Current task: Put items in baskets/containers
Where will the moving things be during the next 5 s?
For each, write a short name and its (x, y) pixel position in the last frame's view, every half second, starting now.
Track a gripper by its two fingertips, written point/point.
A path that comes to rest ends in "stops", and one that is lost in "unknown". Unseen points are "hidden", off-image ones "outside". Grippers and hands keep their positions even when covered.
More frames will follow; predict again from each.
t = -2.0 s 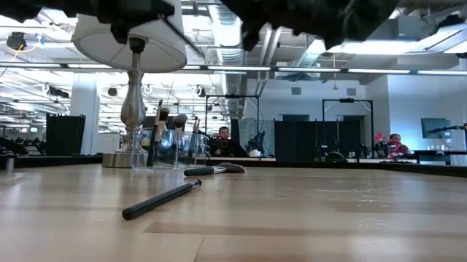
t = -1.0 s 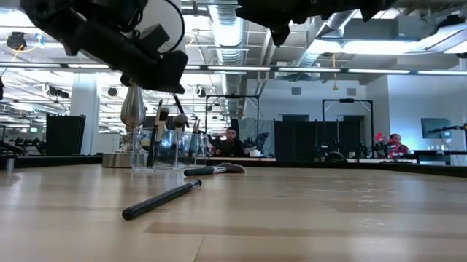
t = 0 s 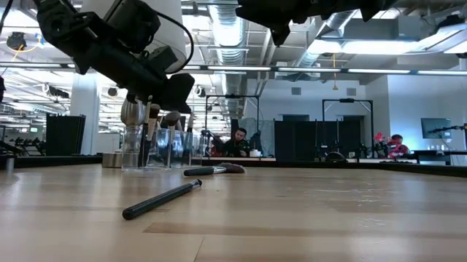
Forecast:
long black small-tipped makeup brush: (162, 199) (162, 199) (162, 199) (161, 197) (153, 191) (139, 186) (140, 178) (134, 165) (134, 161) (143, 114) (157, 47)
robot's left gripper: (185, 110)/(189, 111) (184, 57)/(188, 56) (177, 56)/(179, 54) (177, 56)/(179, 54) (178, 55)/(180, 49) (148, 95)/(141, 84) (130, 183)/(121, 175) (129, 185)/(123, 180) (131, 183)/(130, 181) (155, 116)/(155, 115) (178, 39)/(178, 38)
robot's right gripper: (237, 1)/(235, 11) outside/(235, 5) (183, 91)/(169, 106) (191, 197)/(171, 193) (197, 204)/(196, 203) (165, 185)/(164, 185) (160, 181)/(160, 181) (148, 164)/(148, 164) (150, 167)/(150, 167) (169, 79)/(169, 82) outside

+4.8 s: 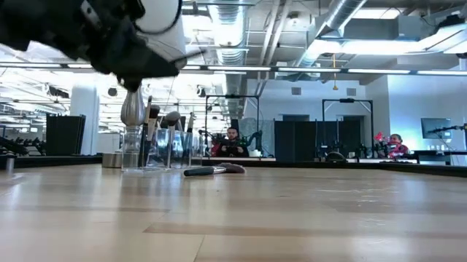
long black small-tipped makeup brush: (157, 68) (157, 17) (177, 26) (177, 17) (179, 16) (191, 59) (198, 71) (190, 102) (182, 133) (180, 140) (180, 140)
robot's left gripper: (176, 73)/(176, 73) (179, 15)/(178, 15) (185, 34)/(184, 34) (184, 25)/(184, 25) (184, 27)/(184, 26) (183, 49)/(183, 47) (166, 75)/(164, 72) (120, 131)/(119, 131) (119, 131)/(119, 131) (127, 124)/(127, 124) (131, 121)/(130, 119)
robot's right gripper: outside (222, 11)/(223, 18) outside outside/(183, 5) (183, 1)/(183, 3) (188, 49)/(188, 50) (199, 58)/(200, 59) (169, 104)/(169, 104) (170, 115)/(174, 114) (210, 31)/(212, 33) (233, 101)/(228, 103)

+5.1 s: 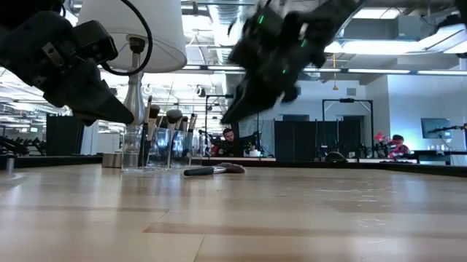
large fluffy powder brush: (215, 170) (211, 171) (208, 172) (197, 172) (189, 169) (187, 166) (189, 164) (196, 137) (196, 70) (196, 31) (196, 33)
robot's left gripper: (132, 120)/(131, 118) (134, 117)/(134, 115) (135, 117)/(134, 115) (138, 110)/(137, 108) (143, 146)/(139, 139) (158, 167)/(156, 163) (157, 171)/(156, 169) (169, 136)/(168, 134) (173, 45)/(173, 44) stops
robot's right gripper: (224, 119)/(220, 120) (206, 174)/(204, 172) (198, 179)/(198, 178) (181, 178)/(181, 178) (175, 172)/(175, 171) (170, 166)/(171, 166) (171, 167)/(172, 167) (212, 67)/(212, 73) (246, 36)/(250, 41) (196, 25)/(202, 36) (192, 20)/(196, 29)

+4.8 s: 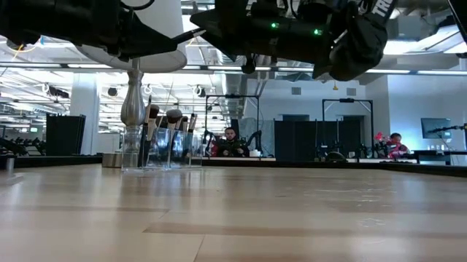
large fluffy powder brush: (196, 32) (195, 33) (201, 41) (213, 61) (192, 98) (192, 119) (192, 127) (192, 132) (191, 136) stops
robot's left gripper: (176, 46)/(177, 45) (176, 47)/(177, 46) (175, 44)/(175, 41) (165, 41)/(162, 33) (155, 74)/(154, 73) (149, 87)/(149, 87) (150, 87)/(150, 87) (143, 42)/(143, 42) (117, 23)/(117, 23) (111, 26)/(111, 26) (112, 37)/(112, 37)
robot's right gripper: (191, 19)/(197, 30) (192, 20)/(194, 24) (192, 36)/(194, 38) (209, 49)/(211, 50) (180, 90)/(183, 90) (186, 109)/(190, 109) (184, 112)/(191, 113) (244, 23)/(248, 28) (328, 22)/(326, 30) (388, 6)/(377, 17) (386, 33)/(375, 41)

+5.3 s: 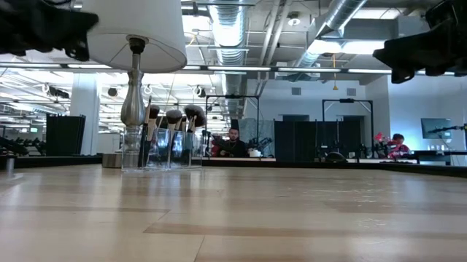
robot's left gripper: (99, 21)/(99, 21) (114, 55)/(113, 55) (115, 51)/(114, 51) (116, 60)/(116, 59) (114, 45)/(113, 45) (109, 26)/(109, 26) (109, 26)/(109, 25) (110, 44)/(109, 43) stops

